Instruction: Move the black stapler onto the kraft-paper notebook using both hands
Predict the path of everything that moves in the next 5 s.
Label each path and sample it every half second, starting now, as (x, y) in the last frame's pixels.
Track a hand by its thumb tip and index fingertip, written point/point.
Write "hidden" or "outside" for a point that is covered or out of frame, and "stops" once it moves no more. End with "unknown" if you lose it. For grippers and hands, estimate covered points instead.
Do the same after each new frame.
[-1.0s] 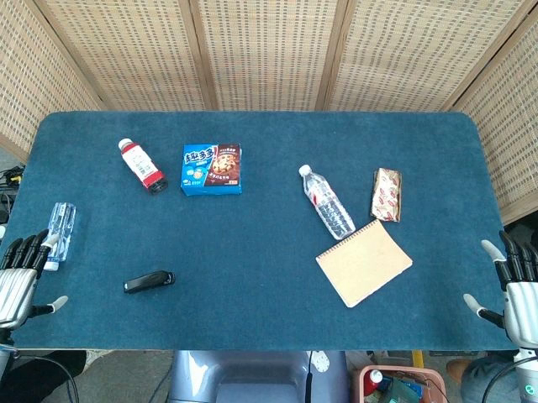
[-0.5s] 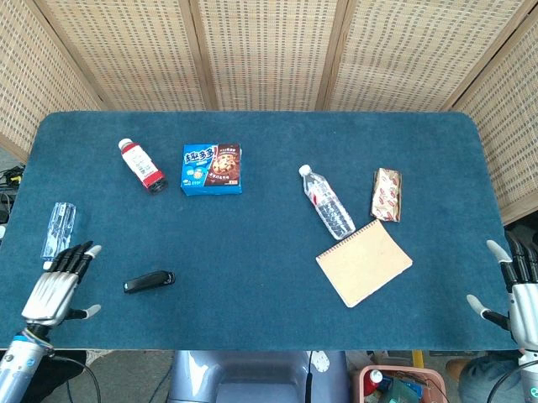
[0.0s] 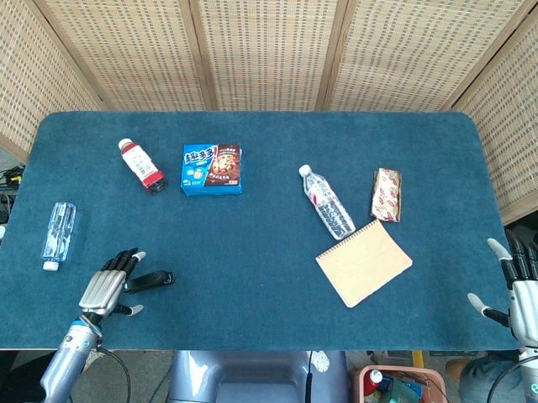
black stapler: (149, 281) (149, 285) (155, 270) (220, 244) (256, 253) (262, 256) stops
left robot hand: (142, 307)/(145, 254) (153, 295)/(154, 275) (158, 280)/(159, 260) (222, 254)/(226, 236) (258, 262)/(263, 246) (268, 269)/(291, 218) (166, 228)/(169, 166) (63, 261)/(43, 199) (59, 260)/(37, 197) stops
right robot hand: (469, 295)/(489, 240) (469, 294)/(489, 238) (469, 294)/(489, 238) (477, 292)/(500, 237) (482, 291)/(507, 237) (484, 291)/(511, 236) (470, 292)/(490, 237) (411, 281)/(414, 222) (319, 268)/(305, 212) (269, 266)/(254, 216) (264, 269)/(249, 224)

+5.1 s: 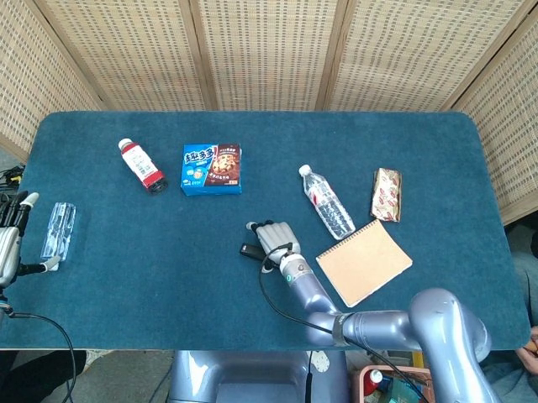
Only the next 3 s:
black stapler: (262, 256) (259, 250) (273, 247) (328, 262) (357, 267) stops
left robot hand: (60, 258)/(37, 194) (60, 257)/(38, 193) (64, 258)/(44, 195) (73, 261)/(57, 198) (77, 261)/(63, 199) stops
right robot hand: (263, 269)/(248, 226) (258, 260)/(249, 237) (272, 254)/(261, 235) (326, 268)/(313, 253) (354, 273)/(341, 261) (355, 270)/(338, 257) (368, 267)/(350, 251)

